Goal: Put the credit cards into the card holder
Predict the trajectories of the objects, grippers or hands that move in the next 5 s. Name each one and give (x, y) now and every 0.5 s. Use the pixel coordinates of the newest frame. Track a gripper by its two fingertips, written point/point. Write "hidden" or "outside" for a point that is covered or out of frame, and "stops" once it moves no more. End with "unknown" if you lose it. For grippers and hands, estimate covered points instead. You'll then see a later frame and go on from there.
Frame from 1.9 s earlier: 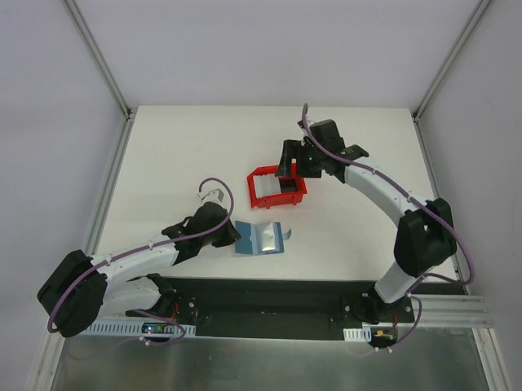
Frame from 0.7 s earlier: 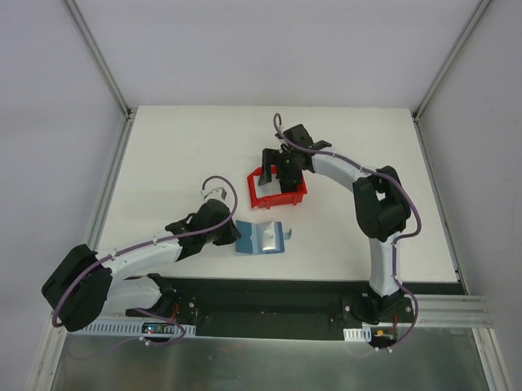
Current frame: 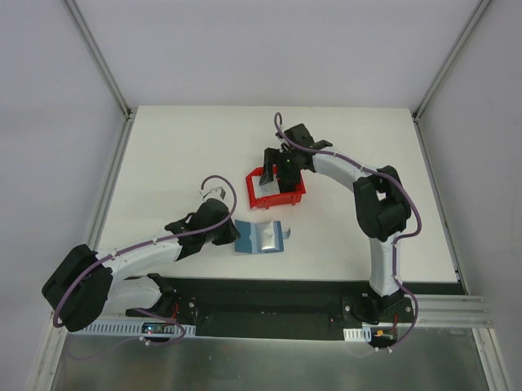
black credit card: hidden hidden hidden (280, 182) (280, 165) (278, 155) (280, 157) (289, 165) (294, 186) (291, 210) (282, 235)
robot's right gripper: (261, 183)/(279, 185) (264, 183)/(276, 184) (268, 182)/(274, 183) (276, 181)/(276, 181) (281, 165)/(281, 165) (279, 156)/(279, 156) (282, 148)/(282, 148) (291, 161)/(291, 161) (297, 182)/(297, 182) (293, 212)/(293, 212) (282, 233)/(282, 233)

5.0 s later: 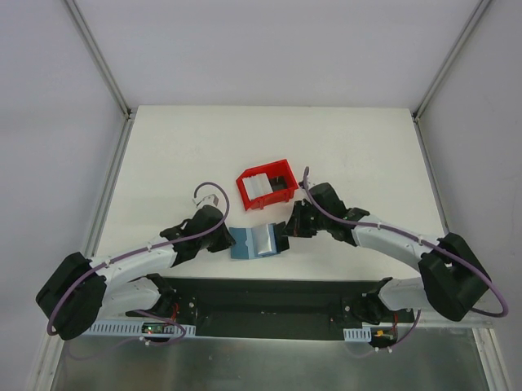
black credit card: (281, 237) (281, 239) (285, 235) (282, 235) (280, 236) (280, 237) (276, 237) (269, 236) (257, 237) (253, 237) (251, 237)
robot's right gripper: (282, 233)/(282, 233) (282, 235)/(282, 235) (285, 231)/(285, 231) (279, 231)/(279, 231) (280, 232)/(280, 232) (281, 234)/(281, 234) (274, 233)/(274, 233) (266, 232)/(266, 232) (260, 230)/(260, 230) (253, 228)/(253, 228) (250, 232)/(250, 232)

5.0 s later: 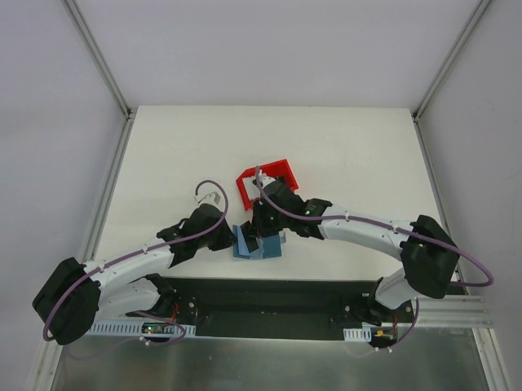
black credit card: (250, 236) (267, 243) (268, 238) (274, 241) (272, 240) (272, 240) (271, 240) (270, 240) (268, 241) (268, 241) (264, 241)
robot's right gripper: (250, 232)/(250, 232) (267, 239)/(267, 239) (270, 234)/(270, 234) (275, 237)/(275, 237) (272, 235)/(272, 235) (274, 237)/(274, 237) (271, 236)/(271, 236) (272, 236)/(272, 236) (270, 238)/(270, 238) stops

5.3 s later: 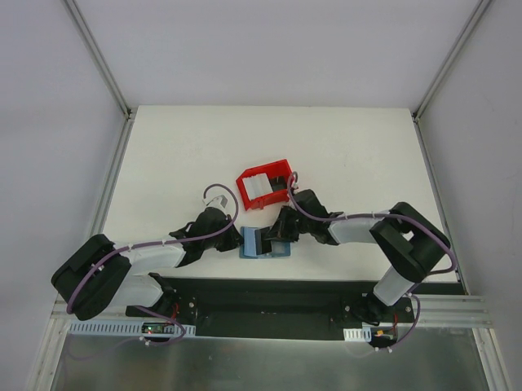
robot's right gripper: (265, 238)/(265, 238) (265, 237)/(271, 239) (265, 240)/(270, 240) (261, 240)/(265, 241) (259, 239)/(260, 240) (265, 235)/(271, 236) (271, 238)/(275, 239) (270, 238)/(274, 239) (269, 239)/(273, 239) (262, 224)/(273, 223) (256, 183)/(274, 181)

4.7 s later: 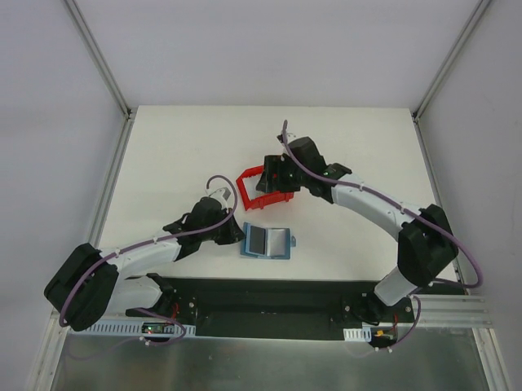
black credit card: hidden hidden hidden hidden hidden hidden (272, 181) (275, 169) (271, 201) (257, 225) (253, 227)
robot's right gripper: (258, 188)/(275, 187) (258, 184)/(277, 182) (254, 184)/(273, 183) (255, 183)/(270, 183) (258, 182)/(269, 183) (260, 180)/(267, 181) (269, 180)/(269, 180) (276, 164)/(276, 164) (271, 201)/(271, 201) (256, 216)/(256, 216) (254, 221)/(254, 221)

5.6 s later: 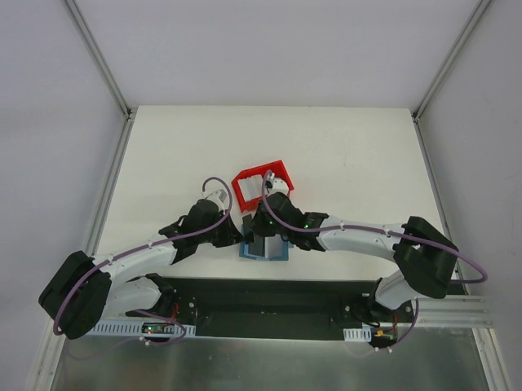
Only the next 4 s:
black credit card: (257, 243) (268, 244) (276, 245) hidden hidden hidden hidden hidden hidden
black credit card: (248, 229) (253, 228) (258, 229) (262, 236) (267, 242) (267, 244) (265, 244) stops
robot's right gripper: (250, 224)/(250, 224) (256, 226)/(256, 226) (257, 222)/(257, 222) (265, 226)/(265, 226) (271, 239)/(271, 239) (268, 239)/(268, 239) (267, 239)/(267, 239) (267, 239)/(267, 239) (261, 240)/(261, 240)

